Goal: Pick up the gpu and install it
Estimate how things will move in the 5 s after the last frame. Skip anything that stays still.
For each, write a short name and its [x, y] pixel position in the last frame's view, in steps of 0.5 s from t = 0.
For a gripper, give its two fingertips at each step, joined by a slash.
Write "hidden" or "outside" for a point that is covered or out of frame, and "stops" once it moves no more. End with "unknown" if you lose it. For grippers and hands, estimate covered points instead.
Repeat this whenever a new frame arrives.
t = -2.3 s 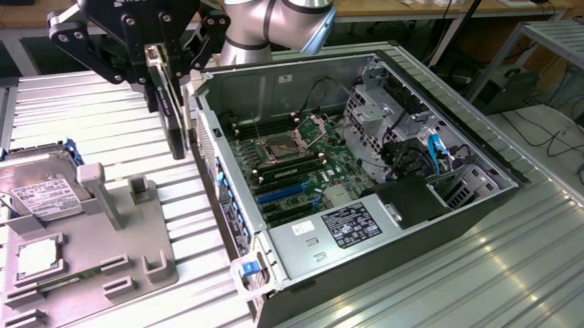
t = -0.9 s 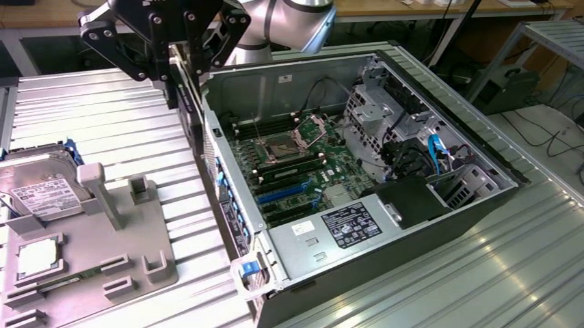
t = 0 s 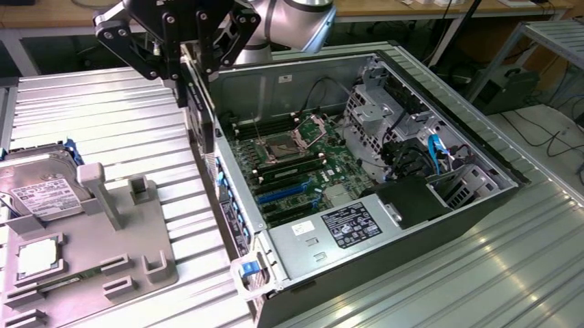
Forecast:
graphics card with black fan: [197, 98] [202, 98] [208, 97] [213, 96] [219, 95] [224, 94] [229, 93] [234, 93] [240, 92] [245, 91] [249, 91]
gripper: [202, 98]/[185, 102] [206, 97]/[189, 101] [211, 97]/[194, 100] [217, 96]/[200, 99] [222, 95]/[206, 98] [227, 94]/[211, 98] [231, 94]/[215, 97] [238, 93]/[222, 96] [243, 92]/[227, 95] [248, 91]/[232, 94] [251, 91]/[236, 94]

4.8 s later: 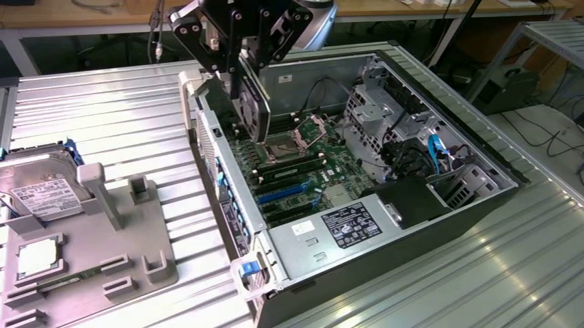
graphics card with black fan: [247, 91] [251, 90] [256, 90] [260, 89] [265, 88] [269, 87] [272, 87] [275, 87] [280, 86] [285, 85] [290, 85]
gripper: [250, 91]/[234, 94] [253, 90]/[238, 94] [257, 90]/[242, 93] [262, 89]/[247, 92] [267, 88]/[252, 91] [269, 88]/[254, 91] [274, 87]/[259, 90] [277, 87]/[263, 90] [280, 86]/[266, 89] [285, 86]/[271, 89] [290, 85]/[276, 88]

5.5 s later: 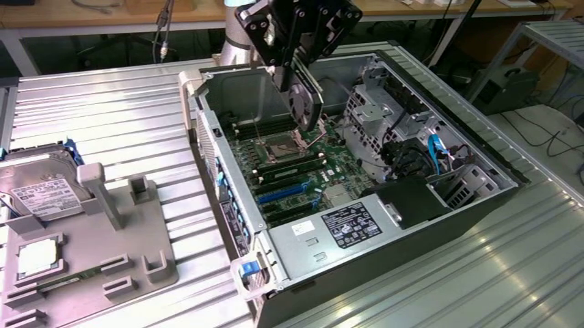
graphics card with black fan: [295, 84] [299, 83] [303, 82] [306, 82] [310, 81] [313, 80] [316, 80] [319, 79] [322, 79] [325, 78] [329, 78]
gripper: [296, 84]/[283, 87] [302, 83]/[289, 86] [304, 83]/[291, 86] [308, 82]/[294, 85] [310, 82]/[297, 85] [313, 82]/[300, 84] [316, 81]/[303, 84] [319, 81]/[306, 83] [323, 80]/[310, 83] [327, 79]/[315, 82] [331, 79]/[318, 82]

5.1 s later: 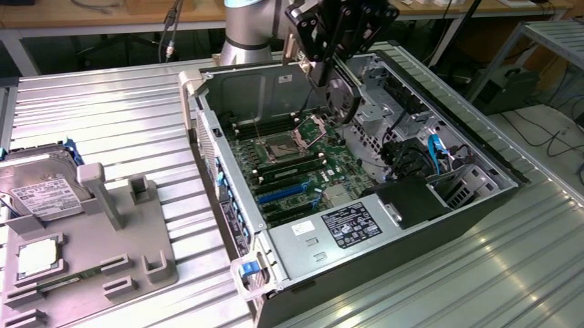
graphics card with black fan: [329, 77] [333, 77] [338, 76] [342, 75] [345, 75] [344, 75] [343, 74] [342, 74] stops
gripper: [331, 79]/[319, 81] [334, 78]/[322, 81] [339, 78]/[328, 80] [345, 77]/[333, 79] stops

